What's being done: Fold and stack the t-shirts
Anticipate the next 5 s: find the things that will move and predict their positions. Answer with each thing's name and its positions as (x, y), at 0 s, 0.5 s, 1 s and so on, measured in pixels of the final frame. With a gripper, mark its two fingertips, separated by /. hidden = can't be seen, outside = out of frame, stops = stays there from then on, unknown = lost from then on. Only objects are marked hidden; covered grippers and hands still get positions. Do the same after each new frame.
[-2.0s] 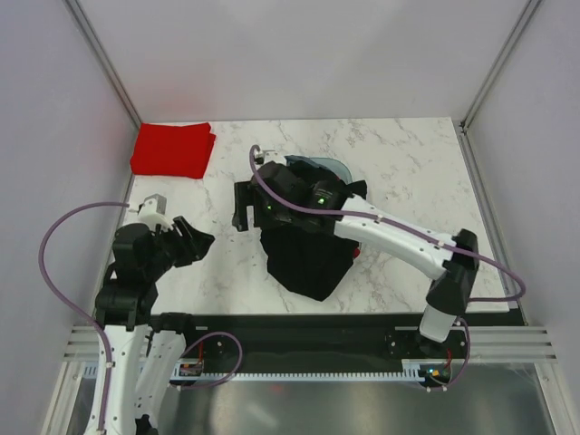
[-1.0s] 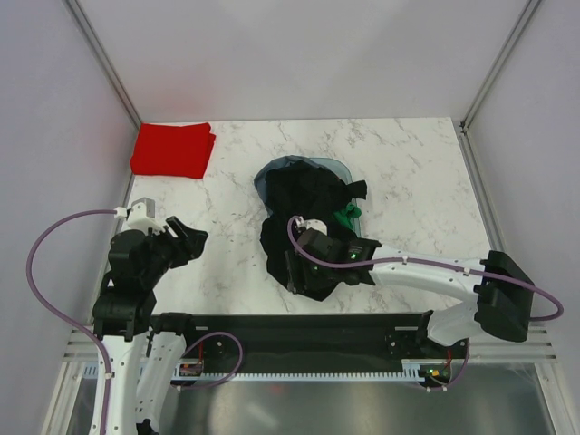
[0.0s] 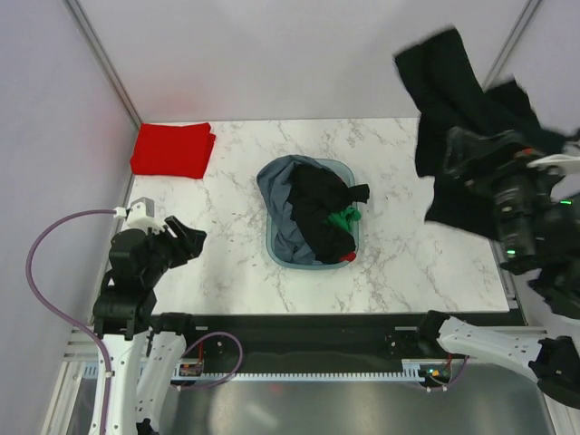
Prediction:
black t-shirt with blue star: (476, 145) (478, 227) (478, 249) (478, 249) (478, 249) (478, 249) (478, 249) (478, 249) (423, 246) (311, 243) (318, 241)
blue basket of clothes: (312, 214) (312, 214) (300, 214) (251, 230) (181, 249) (136, 244) stops
robot's left gripper: (187, 238)/(203, 232) (187, 238)/(204, 232) (187, 238)/(203, 232) (184, 237)/(199, 231) (165, 239)/(181, 232) (164, 254)/(180, 247) (179, 255)/(195, 246) (189, 250)/(204, 242) (188, 249)/(203, 242) (188, 249)/(203, 242) (201, 245)/(218, 236)
robot's right gripper: (445, 128)/(484, 140) (332, 202)/(364, 200) (338, 218)/(350, 219) (289, 231)/(293, 231) (216, 239)/(219, 239) (165, 245)/(182, 251) (325, 172)/(349, 180) (445, 253)/(461, 274) (394, 241)/(394, 241) (295, 249)/(295, 249) (360, 226)/(360, 226)

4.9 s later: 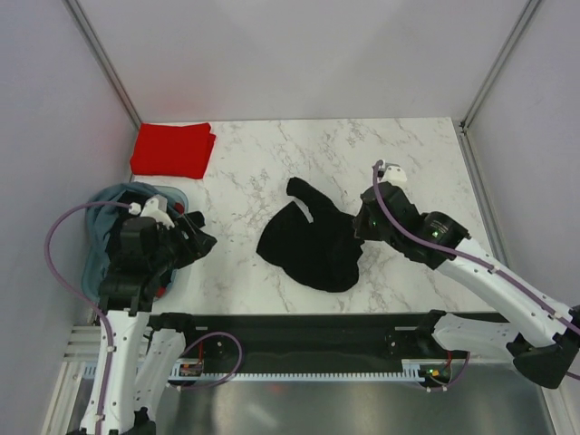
black t-shirt with blue star: (313, 242) (340, 237) (350, 237) (350, 237) (356, 216) (349, 140) (359, 181) (357, 210) (355, 224) (354, 225) (340, 205)
robot's left gripper: (197, 247)/(214, 239) (254, 230)/(273, 227) (313, 234)/(329, 235) (319, 240)/(319, 240) (311, 198)/(311, 198) (264, 70)/(264, 70) (333, 82)/(333, 82) (313, 210)/(327, 212) (280, 235)/(296, 234) (293, 240)/(307, 238) (294, 213)/(294, 213)
robot's right gripper: (354, 223)/(354, 223) (408, 203)/(408, 203) (428, 214)/(428, 214) (424, 219)/(424, 219) (418, 187)/(418, 187) (463, 133)/(463, 133) (457, 151)/(457, 151) (433, 170)/(433, 170) (411, 172)/(411, 172) (410, 183)/(410, 183) (404, 184)/(404, 184)

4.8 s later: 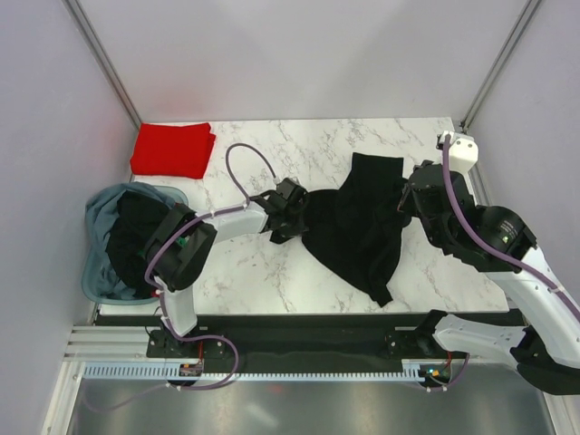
black t-shirt with blue star: (354, 226) (313, 165) (321, 218) (324, 241) (324, 242) (324, 242) (325, 241) (333, 223) (337, 225) (341, 235) (337, 231)
robot's left gripper: (305, 232)/(305, 232) (279, 95)/(279, 95) (311, 211)/(324, 213) (275, 207)/(290, 208) (257, 289)/(273, 288) (260, 292)/(276, 289) (266, 285)/(266, 285) (264, 228)/(264, 228) (187, 162)/(187, 162) (131, 164)/(131, 164) (208, 139)/(208, 139)
robot's right gripper: (406, 186)/(406, 186) (423, 169)/(423, 169) (422, 201)/(422, 201) (409, 207)/(409, 207) (395, 220)/(395, 220) (396, 223)/(396, 223) (396, 225)/(396, 225) (418, 196)/(418, 196) (489, 143)/(489, 143) outside (474, 97)/(474, 97)

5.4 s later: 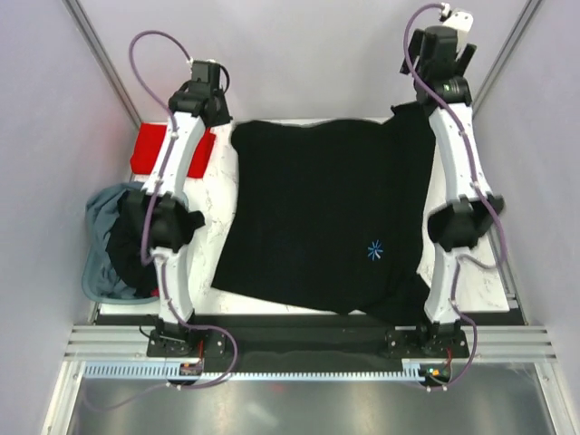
black t-shirt with blue star: (326, 216) (332, 221) (336, 225) (331, 222) (327, 206) stops
robot's left gripper: (220, 123)/(225, 121) (225, 165)/(233, 163) (256, 208)/(262, 207) (243, 216)/(248, 214) (236, 213)/(240, 209) (219, 214)/(226, 210) (223, 250)/(228, 246) (223, 256)/(228, 253) (220, 260)/(225, 257) stops
robot's right gripper: (415, 62)/(448, 71) (405, 144)/(436, 154) (397, 175)/(422, 186) (367, 163)/(391, 171) (340, 143)/(362, 149) (408, 130)/(436, 146) (413, 247)/(434, 270) (407, 272)/(416, 284) (407, 280)/(407, 280) (398, 262)/(414, 279) (392, 269)/(410, 288)

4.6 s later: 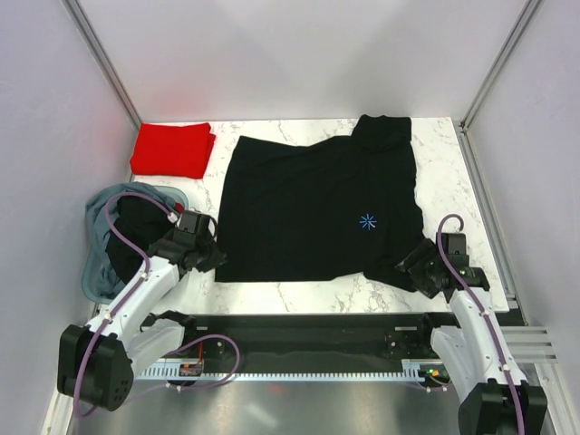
black t-shirt with blue star: (327, 206) (326, 206) (325, 205) (324, 205) (324, 206) (325, 206) (327, 209) (327, 198) (327, 190) stops
robot's left gripper: (220, 262)/(224, 259) (219, 262)/(224, 259) (223, 268)/(228, 266) (207, 292)/(230, 278) (207, 283)/(224, 273) (220, 271)/(220, 271) (220, 258)/(220, 258) (222, 228)/(222, 228) (222, 199)/(222, 199) (216, 188)/(231, 179) (214, 230)/(229, 220)
robot's right gripper: (397, 266)/(413, 283) (395, 271)/(408, 285) (399, 275)/(399, 275) (398, 267)/(398, 267) (397, 274)/(397, 274) (398, 278)/(398, 278) (405, 276)/(405, 276) (412, 244)/(412, 244) (405, 201)/(405, 201) (385, 163)/(412, 172) (411, 238)/(429, 252)

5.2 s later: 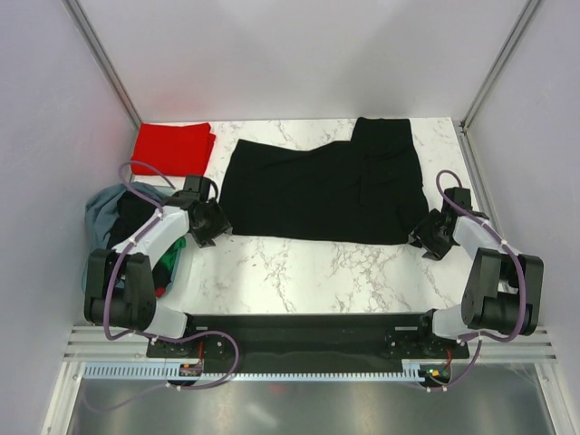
black t-shirt with blue star: (327, 188) (327, 187) (328, 185) (332, 171) (327, 221) stops
robot's left gripper: (215, 243)/(230, 233) (218, 241)/(232, 231) (228, 222)/(228, 222) (219, 195)/(219, 195) (213, 262)/(229, 247) (207, 239)/(227, 228) (204, 245)/(224, 235) (202, 244)/(222, 235) (202, 244)/(221, 236) (206, 243)/(225, 234) (217, 186)/(232, 177)
robot's right gripper: (409, 242)/(423, 254) (416, 238)/(421, 242) (423, 231)/(423, 231) (454, 195)/(454, 195) (443, 229)/(465, 254) (388, 164)/(414, 178) (369, 132)/(390, 142) (364, 124)/(384, 132) (356, 131)/(361, 133) (385, 139)/(385, 139) (402, 133)/(402, 133)

